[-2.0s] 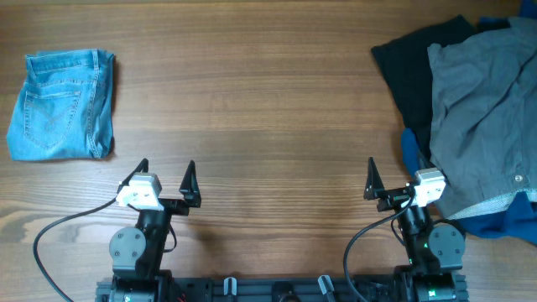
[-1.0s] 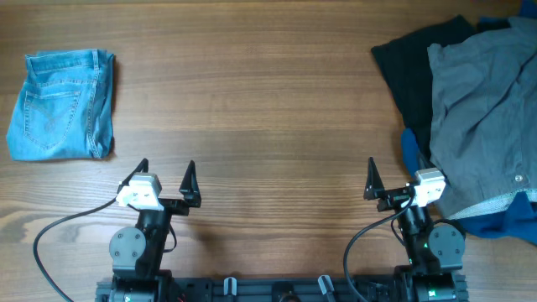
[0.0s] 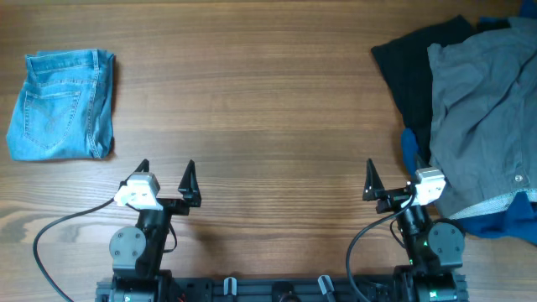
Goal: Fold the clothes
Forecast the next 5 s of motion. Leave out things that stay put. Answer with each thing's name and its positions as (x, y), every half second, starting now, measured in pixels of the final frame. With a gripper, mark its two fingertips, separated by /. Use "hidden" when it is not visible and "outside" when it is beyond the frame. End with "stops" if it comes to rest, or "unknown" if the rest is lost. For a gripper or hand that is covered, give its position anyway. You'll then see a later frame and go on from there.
grey shorts: (490, 117) (490, 117) (490, 117) (483, 117) (443, 116) (379, 127) (337, 122) (295, 118) (270, 116) (269, 117) (266, 121)
robot's left gripper: (148, 160)/(191, 162) (148, 149)/(191, 146) (149, 147)/(191, 142) (149, 147)/(191, 142) (149, 147)/(191, 142) (167, 144)/(206, 141) (229, 163)/(255, 152) (202, 119)/(202, 119) (204, 179)/(233, 159) (247, 213)/(258, 204) (134, 184)/(135, 179)
robot's right gripper: (370, 160)/(414, 153) (374, 141)/(418, 141) (412, 158)/(444, 169) (436, 173)/(437, 173) (340, 106)/(341, 106) (286, 130)/(324, 126) (341, 118)/(381, 125) (344, 119)/(385, 127) (344, 116)/(384, 125) (344, 116)/(384, 125) (343, 112)/(383, 121)

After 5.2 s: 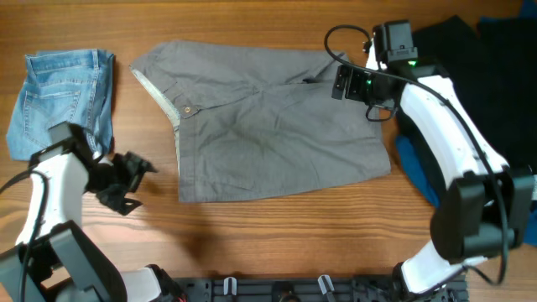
grey shorts: (264, 122) (264, 122) (264, 122) (277, 121) (289, 119) (291, 119) (291, 121) (291, 121) (291, 121) (295, 114) (293, 108)
robot's left gripper: (140, 201)/(154, 172) (196, 184)/(222, 167) (203, 193)/(229, 175) (203, 193)/(229, 175) (209, 188)/(234, 170) (209, 188)/(234, 170) (209, 188)/(234, 170) (209, 188)/(234, 169) (209, 188)/(234, 169) (209, 188)/(234, 169) (211, 182)/(236, 163)
robot's right gripper: (334, 87)/(372, 95) (320, 63)/(352, 68) (328, 72)/(357, 66) (353, 13)/(356, 12) outside (357, 52)/(375, 54) (335, 47)/(349, 51) (344, 62)/(366, 69) (328, 50)/(350, 54) (355, 18)/(355, 18) (363, 44)/(398, 55)

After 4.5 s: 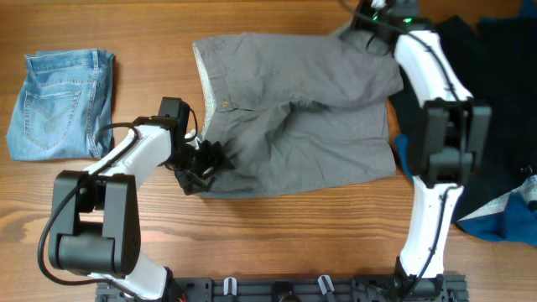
grey shorts: (296, 112) (293, 108) (288, 107) (288, 107) (288, 107) (288, 108) (287, 117) (287, 117) (287, 109) stops
robot's left gripper: (209, 188)/(234, 169) (212, 180)/(236, 161) (175, 185)/(204, 163) (171, 198)/(194, 169) (173, 205)/(196, 176) (179, 188)/(186, 178) (179, 204)/(179, 204) (167, 181)/(167, 181) (168, 98)/(168, 97) (169, 83)/(169, 83) (163, 111)/(174, 100)
robot's right gripper: (360, 9)/(361, 9) (362, 55)/(398, 67) (382, 93)/(418, 118) (353, 176)/(373, 200) (368, 180)/(368, 181) (368, 184)/(368, 185) (371, 209)/(372, 209) (412, 154)/(413, 155) (385, 47)/(386, 47) (365, 28)/(366, 29) (341, 44)/(365, 51)

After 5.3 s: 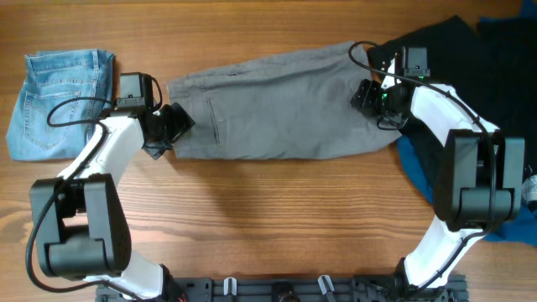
grey shorts: (285, 107) (288, 115) (266, 123) (248, 132) (264, 141) (281, 146) (281, 146) (282, 154) (287, 157) (290, 157) (267, 140)
robot's left gripper: (168, 143)/(191, 122) (186, 133)/(204, 122) (182, 136)/(182, 136) (177, 119)/(177, 119) (205, 121)/(205, 121) (296, 138)/(302, 138) (222, 79)/(247, 69) (212, 156)/(240, 142) (223, 146)/(255, 129) (250, 143)/(277, 136) (256, 143)/(257, 143)
robot's right gripper: (353, 102)/(378, 114) (366, 127)/(395, 138) (302, 132)/(305, 132) (220, 190)/(222, 189) (291, 144)/(293, 145) (323, 145)/(328, 145) (340, 96)/(352, 98) (318, 177)/(333, 179) (332, 132)/(350, 134) (332, 132)/(351, 135) (335, 137)/(357, 140)

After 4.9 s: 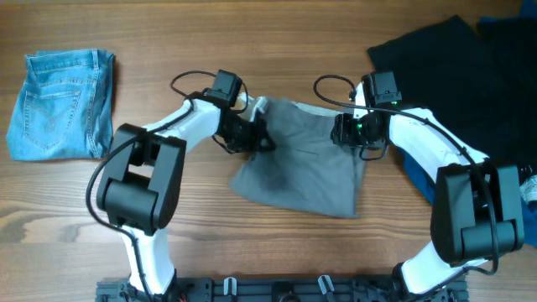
grey shorts: (302, 158) (126, 67) (71, 76) (67, 85) stops
robot's left gripper: (276, 149)/(277, 149) (104, 58)/(105, 58) (16, 75)/(19, 74) (17, 88)/(44, 73) (182, 128)/(220, 123) (159, 156)/(204, 152) (137, 196)/(184, 199) (141, 212)/(187, 213) (141, 212)/(187, 213) (141, 212)/(187, 213) (135, 209)/(181, 207)
robot's right gripper: (332, 136)/(354, 139) (344, 133)/(367, 138) (344, 134)/(367, 139) (341, 133)/(369, 139) (335, 152)/(371, 161) (363, 150)/(403, 155) (370, 152)/(411, 157) (379, 160)/(423, 157) (369, 160)/(414, 151) stops

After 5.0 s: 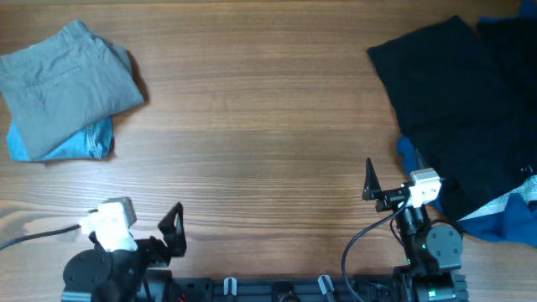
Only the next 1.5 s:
robot's left gripper: (135, 209)/(181, 207) (136, 157)/(178, 155) (139, 162)/(181, 159) (139, 162)/(181, 159)

